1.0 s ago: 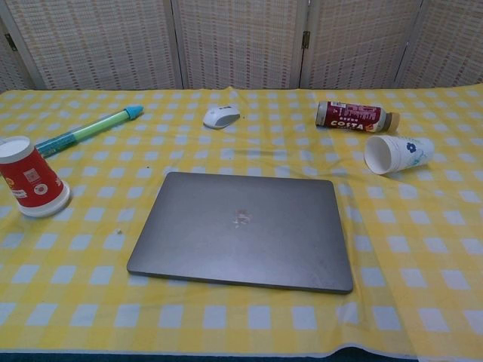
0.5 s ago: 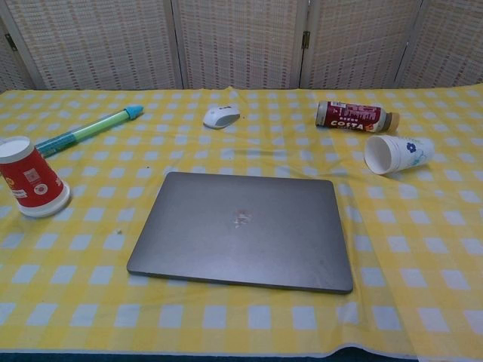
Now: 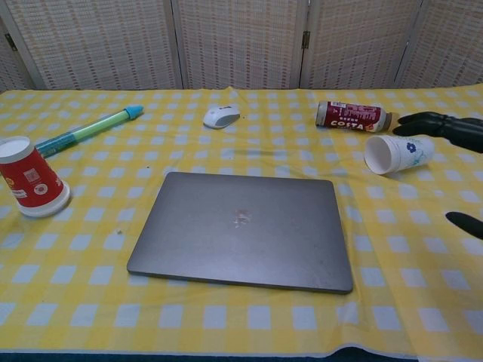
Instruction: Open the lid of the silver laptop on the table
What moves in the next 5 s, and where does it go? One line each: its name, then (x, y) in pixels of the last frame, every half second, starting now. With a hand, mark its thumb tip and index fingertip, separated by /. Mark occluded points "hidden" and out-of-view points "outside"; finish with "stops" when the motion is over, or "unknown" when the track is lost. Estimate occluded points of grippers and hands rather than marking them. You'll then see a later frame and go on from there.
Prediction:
silver laptop: (243, 228) (243, 228) (243, 228) (243, 228) (243, 227) (245, 223) (245, 217) (245, 210) (245, 205) (245, 203) (245, 201)
left hand: outside outside outside outside outside outside outside outside outside (20, 244)/(83, 202) (91, 248)/(149, 219)
right hand: (447, 216)/(393, 131) (287, 273)/(235, 199) (244, 281)/(196, 217) (223, 286)/(177, 229) (222, 284)/(175, 228) (222, 278)/(177, 223) (222, 266)/(178, 218) (221, 245)/(179, 206) (220, 218)/(179, 183) (222, 208)/(182, 173) (221, 205)/(180, 171)

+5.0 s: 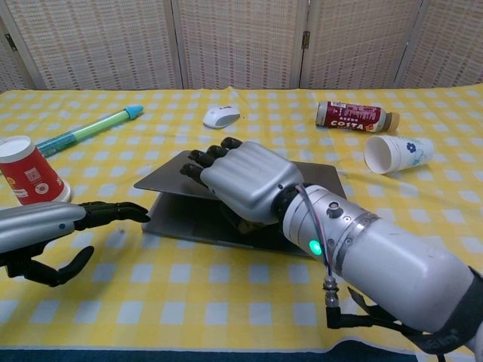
silver laptop: (245, 201) (245, 201) (245, 200) (245, 197) (243, 194) (242, 193) (241, 182) (243, 164) (245, 152) stops
left hand: (91, 248)/(149, 219) (118, 254)/(170, 228) (123, 258)/(174, 233) (124, 257)/(175, 232) (126, 256)/(176, 232) (125, 255)/(175, 232) (122, 255)/(172, 232) (120, 256)/(171, 232) (120, 256)/(171, 232) (118, 256)/(170, 232) (115, 251)/(167, 227)
right hand: (221, 205)/(180, 171) (220, 204)/(180, 171) (222, 209)/(181, 176) (225, 213)/(184, 180) (237, 207)/(193, 171) (243, 189)/(197, 147) (258, 145)/(210, 92) (282, 102)/(236, 46) (305, 74)/(265, 21) (319, 62)/(287, 8) (322, 57)/(298, 2)

